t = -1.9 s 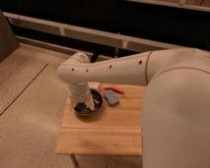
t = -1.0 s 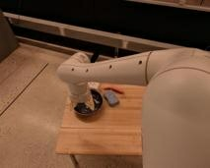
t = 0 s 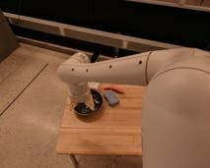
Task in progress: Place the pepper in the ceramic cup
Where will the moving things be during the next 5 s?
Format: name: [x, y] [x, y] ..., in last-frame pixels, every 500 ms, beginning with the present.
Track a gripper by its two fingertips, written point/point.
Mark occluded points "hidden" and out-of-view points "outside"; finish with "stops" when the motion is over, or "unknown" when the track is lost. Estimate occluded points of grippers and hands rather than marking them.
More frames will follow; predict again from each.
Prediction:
robot's right gripper: [73, 110]/[93, 108] [71, 107]/[92, 106] [75, 90]/[94, 94] [82, 88]/[100, 94] [82, 88]/[100, 94] [79, 94]/[98, 96] [85, 110]/[104, 101] [96, 110]/[112, 96] [94, 110]/[109, 96] [93, 113]/[102, 95] [97, 114]/[100, 94]

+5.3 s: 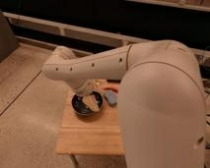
robot's right gripper: [97, 112]/[99, 93] [101, 98]/[101, 81] [122, 93]/[120, 77] [126, 93]/[123, 77] [126, 83]/[122, 67] [128, 90]/[124, 77] [124, 91]/[120, 79] [122, 95]/[118, 84] [121, 96]/[116, 86] [120, 96]/[116, 85] [119, 96]/[116, 90]

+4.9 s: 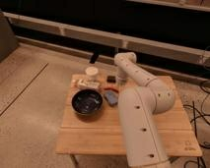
red chili pepper: [114, 90] [118, 92] [118, 79] [115, 63] [109, 59] [109, 58] [111, 59] [111, 59] [107, 59] [103, 58] [97, 56]
grey sponge: [111, 98] [112, 102] [112, 103] [112, 103] [112, 103] [112, 103] [112, 103] [112, 103] [112, 103] hidden hidden
robot's right gripper: [119, 97]/[116, 89] [120, 93]/[120, 92] [125, 78]/[124, 77] [120, 57]/[120, 56] [115, 54]/[114, 53] [116, 55]/[116, 54] [117, 54]/[117, 53] [114, 52]/[113, 51] [106, 52]/[105, 51] [106, 53]/[104, 52] [104, 47]/[103, 47]

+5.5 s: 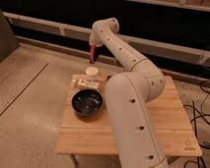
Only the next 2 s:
red chili pepper: [92, 54] [89, 56] [91, 59] stops
robot's right gripper: [91, 46]/[90, 46] [88, 49]/[87, 49] [90, 52]/[89, 52] [91, 53]/[88, 52] [96, 54]/[82, 52]

